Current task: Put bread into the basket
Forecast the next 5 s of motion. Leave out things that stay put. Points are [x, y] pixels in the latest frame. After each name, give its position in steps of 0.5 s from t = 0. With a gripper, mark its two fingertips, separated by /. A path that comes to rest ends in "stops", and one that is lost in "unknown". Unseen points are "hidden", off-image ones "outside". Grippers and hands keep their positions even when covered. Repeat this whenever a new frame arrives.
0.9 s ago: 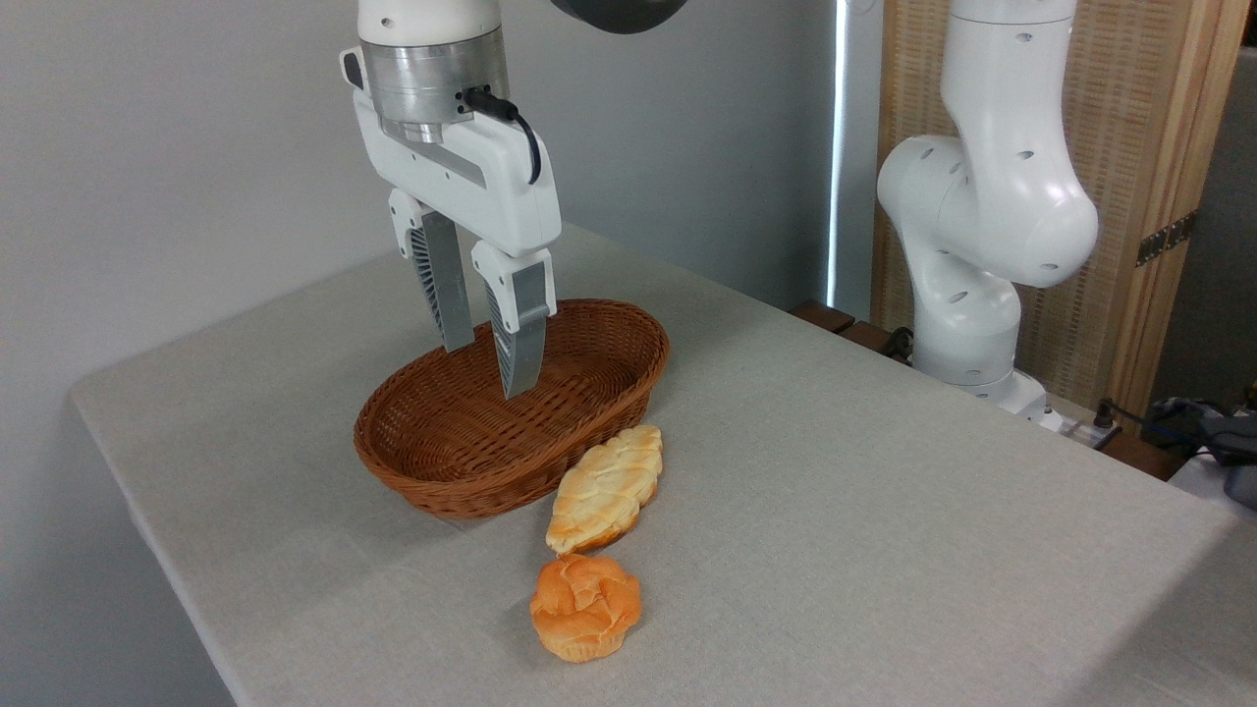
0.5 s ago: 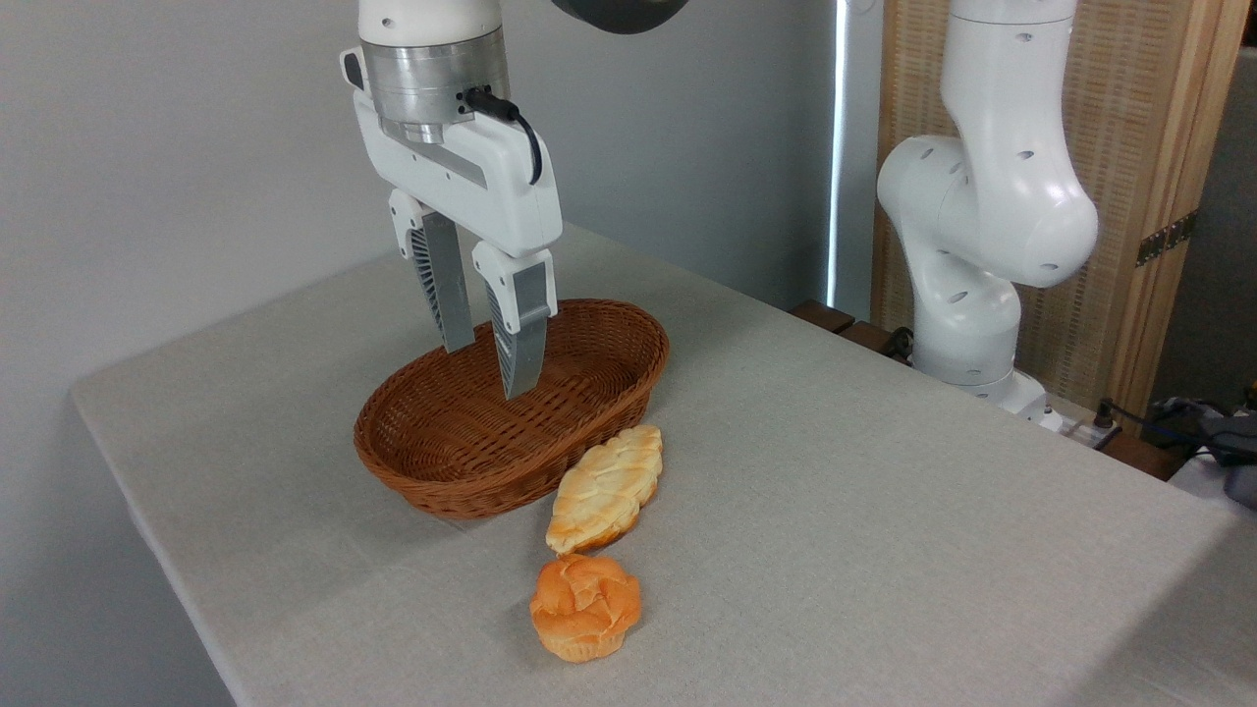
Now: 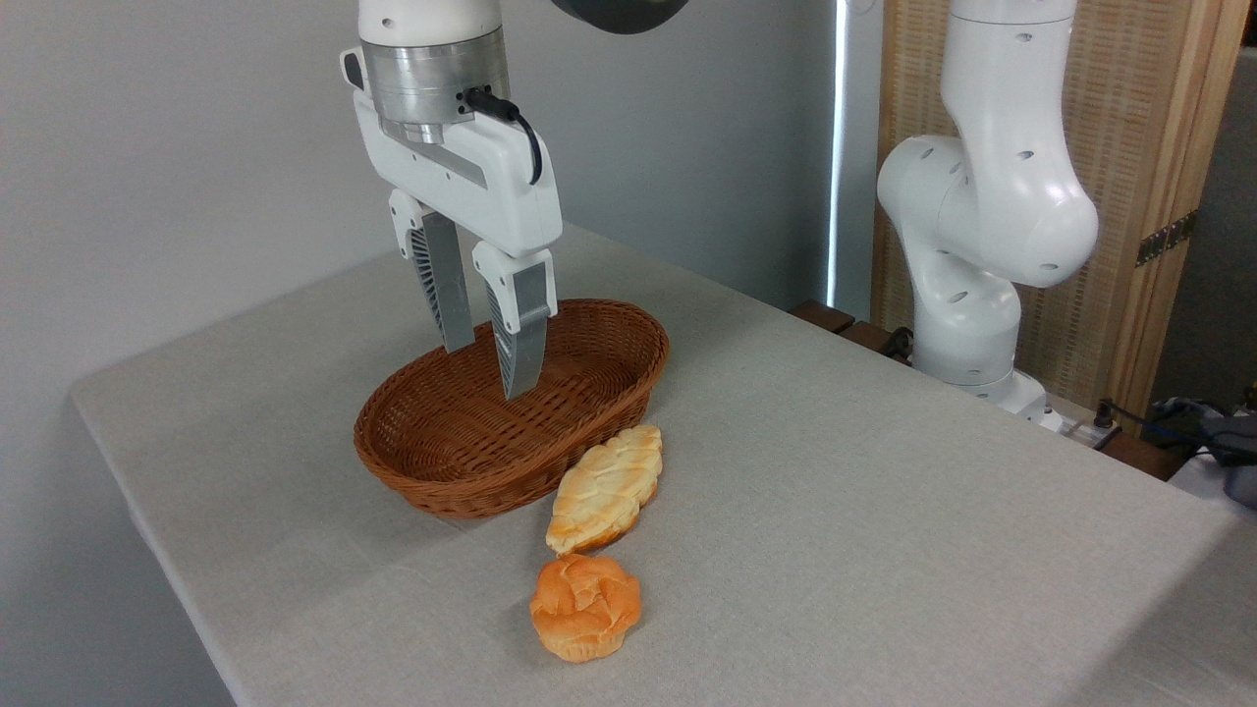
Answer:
robot gripper: [460, 348]/[519, 395] [460, 348]/[519, 395] [460, 348]/[519, 395] [460, 348]/[519, 395] [460, 348]/[519, 395] [461, 350]/[520, 397] [452, 418]/[522, 468] [473, 489]/[544, 540] [499, 536]/[569, 585] [522, 572]/[589, 619] [540, 599]/[603, 646]

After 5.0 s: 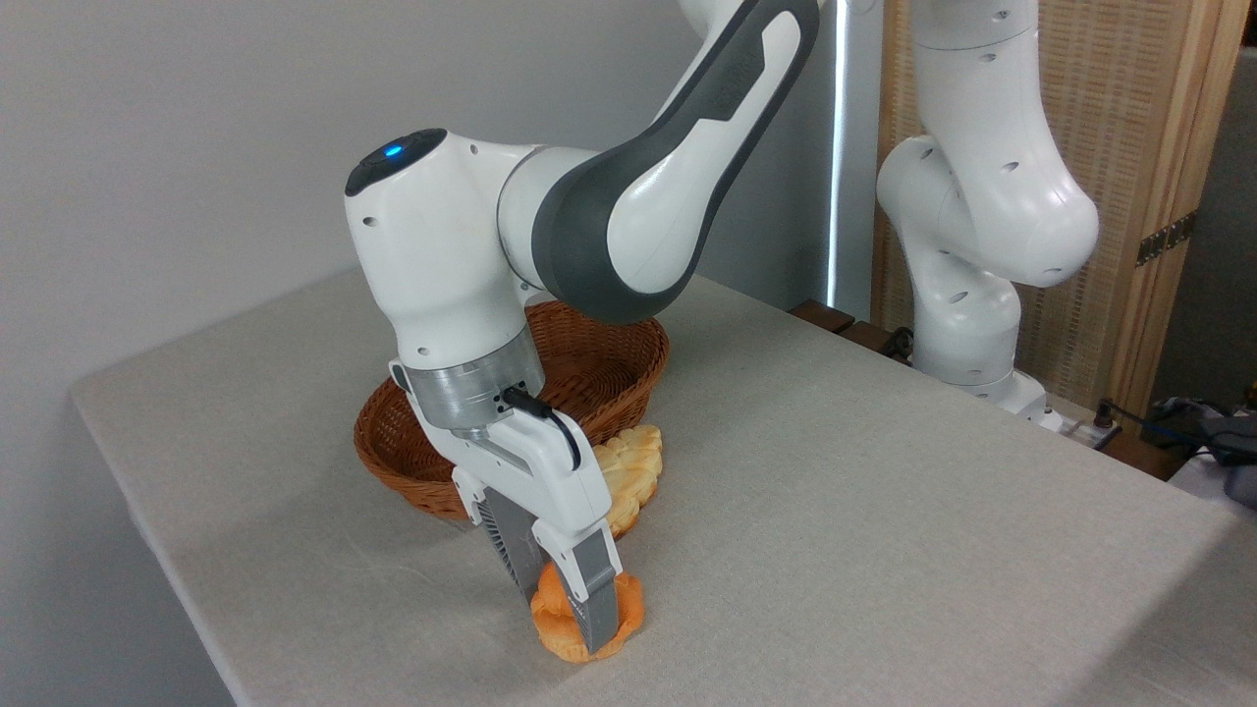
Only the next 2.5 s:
round orange bread bun: [587, 609] [589, 609] [585, 607] [491, 502] [462, 458] [475, 454]
robot gripper: [540, 599]/[603, 646] [540, 599]/[603, 646] [548, 607]/[589, 638] [458, 495]/[491, 525] [417, 425]/[453, 458] [408, 385]/[455, 422]

